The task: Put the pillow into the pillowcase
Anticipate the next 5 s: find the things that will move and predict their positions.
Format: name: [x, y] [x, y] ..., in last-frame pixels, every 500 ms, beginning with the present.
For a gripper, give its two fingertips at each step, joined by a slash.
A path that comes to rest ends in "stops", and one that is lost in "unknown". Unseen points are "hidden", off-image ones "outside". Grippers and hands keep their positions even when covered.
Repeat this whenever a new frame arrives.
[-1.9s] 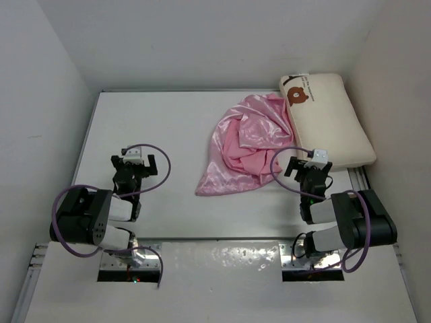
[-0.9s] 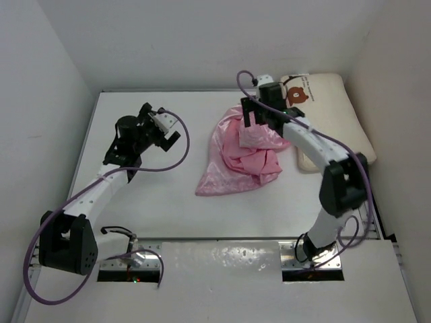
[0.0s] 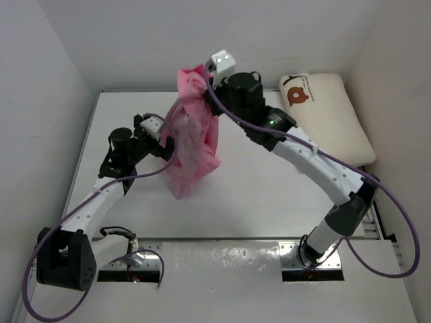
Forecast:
cream pillow with bear print: [326, 122] [326, 122] [326, 122] [326, 122] [321, 124] [291, 136] [286, 137] stops
pink satin pillowcase: [192, 133] [201, 145] [206, 142] [207, 140] [207, 136] [192, 142] [189, 146] [187, 146] [199, 107] [200, 144] [193, 154]
robot's left gripper: [157, 126]/[178, 141] [167, 123]/[185, 140] [202, 142]/[215, 158] [206, 141]/[212, 146] [198, 108]/[199, 109] [168, 101]/[169, 102] [172, 109]/[172, 110] [168, 105]/[168, 107] [163, 108]/[164, 109] [164, 129]/[174, 151] [173, 116]/[185, 136]
robot's right gripper: [206, 94]/[207, 93] [200, 99]/[223, 95] [253, 115]/[274, 116] [296, 137]/[320, 139] [305, 142]/[306, 142] [275, 166]/[297, 160] [214, 118]/[234, 108] [191, 123]/[191, 122] [201, 31]/[201, 31] [162, 113]/[178, 104] [225, 96]/[244, 97]

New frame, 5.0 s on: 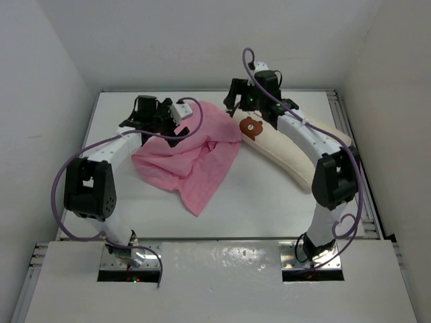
cream pillow with bear print: [286, 137] [286, 137] [286, 137] [286, 137] [286, 137] [291, 134] [270, 154] [246, 180] [244, 183] [243, 189] [235, 194]
pink satin pillowcase: [193, 154] [193, 154] [189, 155] [188, 155] [187, 155] [187, 155] [183, 158] [175, 162] [174, 163] [175, 166] [173, 168]
robot's left gripper: [173, 117]/[185, 137] [178, 162]/[179, 166] [161, 143]/[162, 145] [187, 134]/[195, 149] [185, 137]/[195, 152] [183, 133]/[184, 134] [182, 118]/[183, 119] [183, 119]/[184, 120] [183, 123]/[184, 124] [183, 123]/[184, 123] [189, 131]/[189, 132]
robot's right gripper: [225, 101]/[244, 102] [218, 130]/[220, 130] [193, 90]/[195, 90] [233, 110]/[252, 114] [254, 150]/[274, 139] [273, 134]/[273, 134] [270, 134]/[270, 134] [239, 172]/[255, 157] [220, 136]/[234, 130] [222, 147]/[223, 147] [206, 155]/[206, 155]

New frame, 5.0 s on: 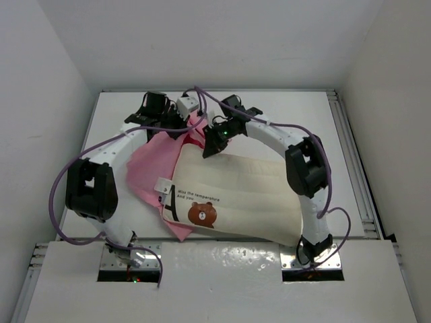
cream pillow with bear print: [235, 195] [237, 183] [240, 183] [240, 183] [240, 183] [240, 183] [237, 181] [233, 162] [230, 154] [230, 154] [233, 152]
pink satin pillowcase: [172, 170] [182, 146] [182, 143] [184, 141] [183, 141] [182, 140] [180, 140] [162, 142] [156, 147] [157, 144] [159, 135]
robot's left gripper: [188, 130]/[189, 131] [190, 142]/[193, 153] [170, 139]/[172, 141] [160, 162]/[171, 171] [155, 162]/[169, 177] [152, 174]/[165, 188] [163, 176]/[164, 177] [165, 176]/[166, 178] [161, 160]/[165, 166] [166, 170]/[169, 173] [169, 144]/[169, 145]
robot's right gripper: [205, 155]/[205, 155] [222, 132]/[227, 134] [231, 126]/[236, 124] [211, 183]/[226, 167] [203, 190]/[216, 171] [202, 189]/[216, 171] [204, 177]/[204, 176] [209, 156]/[209, 156] [207, 157]/[208, 157] [207, 157]/[207, 157] [208, 149]/[208, 149]

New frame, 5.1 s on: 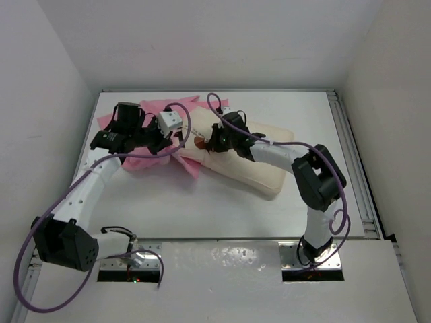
cream pillow with bear print: [234, 151] [233, 152] [232, 155] [232, 155] [232, 155] [209, 162] [209, 163] [210, 164] [206, 171] [211, 177] [228, 179]
pink satin pillowcase: [160, 133] [160, 135] [155, 142] [155, 142] [155, 142] [151, 137] [151, 136] [154, 136] [151, 134] [160, 130] [184, 125]
robot's left gripper: [173, 142]/[174, 143] [190, 160]/[191, 161] [173, 149]/[182, 170] [180, 113]/[193, 126] [181, 120]/[183, 122] [207, 113]/[208, 114] [202, 134]/[206, 151] [165, 151]/[166, 154] [138, 179]/[149, 194] [148, 181]/[149, 182] [177, 172]/[177, 178]
robot's right gripper: [208, 145]/[209, 145] [205, 145]/[205, 145] [209, 147]/[224, 143] [259, 138]/[279, 146] [258, 147]/[276, 157] [241, 153]/[241, 154] [241, 155]/[257, 160] [222, 112]/[239, 106] [208, 149]/[216, 144] [221, 154]/[221, 154] [255, 153]/[256, 154]

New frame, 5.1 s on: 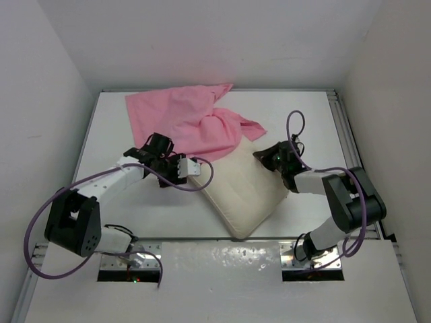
cream pillow with bear print: [231, 180] [230, 178] [230, 178] [227, 175] [221, 151] [213, 145] [209, 152] [209, 152] [209, 153] [208, 155] [217, 149]
pink satin pillowcase: [188, 124] [185, 127] [186, 127] [183, 126] [178, 120] [176, 118] [171, 122] [171, 122] [171, 122] [172, 124] [184, 124]
robot's left gripper: [176, 171]/[177, 184] [157, 165]/[160, 169] [158, 171]/[169, 180] [173, 181]/[173, 182] [193, 169]/[193, 171] [197, 175]/[197, 176] [190, 165]/[194, 181] [199, 89]/[213, 103] [201, 100]/[211, 111] [214, 103]/[215, 104] [223, 115]/[224, 116]
robot's right gripper: [256, 153]/[256, 154] [246, 132]/[260, 132] [202, 181]/[219, 165] [206, 179]/[207, 178] [211, 131]/[211, 131] [195, 129]/[196, 129] [214, 141]/[218, 140] [233, 125]/[251, 127] [223, 136]/[237, 141] [226, 142]/[226, 142] [229, 122]/[230, 122]

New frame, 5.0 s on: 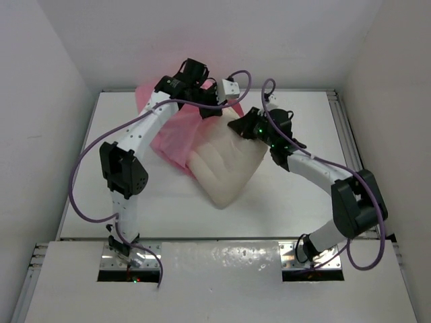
cream pillow with bear print: [218, 148] [205, 163] [207, 162] [209, 156] [206, 153] [206, 153] [211, 152] [209, 147] [182, 109] [177, 95] [194, 138]
pink satin pillowcase: [183, 124] [188, 126] [193, 124] [202, 118] [203, 114] [204, 113] [205, 111] [212, 109] [219, 91] [216, 75] [220, 106]
robot's left gripper: [223, 115]/[224, 116] [226, 106]/[226, 107] [236, 134]/[236, 135] [225, 133]/[225, 152] [169, 147]/[170, 147] [159, 163]/[166, 163] [171, 162]/[177, 162] [174, 148]/[175, 148] [148, 81]/[149, 81] [136, 67]/[137, 68] [170, 135]/[170, 135]
robot's right gripper: [229, 122]/[230, 122] [222, 146]/[223, 146] [225, 136]/[226, 137] [228, 140]/[247, 144] [252, 128]/[269, 130] [246, 124]/[264, 128] [252, 127]/[256, 128] [255, 128]/[255, 128] [268, 94]/[268, 94] [281, 70]/[281, 70] [241, 121]/[241, 121]

